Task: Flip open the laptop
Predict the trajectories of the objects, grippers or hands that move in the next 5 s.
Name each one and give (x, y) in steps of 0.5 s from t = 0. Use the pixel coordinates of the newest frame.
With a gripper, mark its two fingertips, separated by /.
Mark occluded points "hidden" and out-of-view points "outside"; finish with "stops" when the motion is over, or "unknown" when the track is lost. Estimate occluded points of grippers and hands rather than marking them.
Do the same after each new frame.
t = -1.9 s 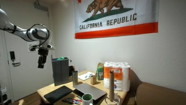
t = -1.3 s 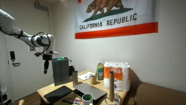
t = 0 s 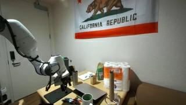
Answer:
gripper: (67, 93)/(70, 86) (67, 95)/(70, 88) (71, 94)/(73, 86) (72, 94)/(75, 87) (74, 91)/(77, 84) (76, 88)/(78, 81) (77, 88)/(79, 80) (74, 92)/(77, 84) (75, 94)/(77, 86) (78, 89)/(79, 82) (78, 89)/(80, 82)

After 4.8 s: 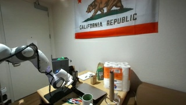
gray laptop: (90, 92) (90, 92) (90, 91) (91, 89) (92, 88) (93, 87) (93, 87) stops
gripper: (78, 89)/(80, 83) (79, 88)/(80, 81) (82, 83)/(83, 76) (84, 78)/(84, 72) (86, 73)/(86, 67) (88, 70)/(88, 65) (88, 71)/(88, 66) (88, 71)/(89, 66) (91, 72)/(91, 67) (92, 72)/(92, 67) (92, 72)/(92, 67)

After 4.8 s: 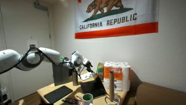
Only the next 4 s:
gripper: (92, 72)/(92, 67) (92, 73)/(92, 68) (92, 73)/(92, 68) (90, 71)/(89, 66) (86, 69)/(86, 64) (82, 69)/(82, 65) (76, 71)/(75, 66) (71, 72)/(70, 67) (70, 73)/(69, 68)

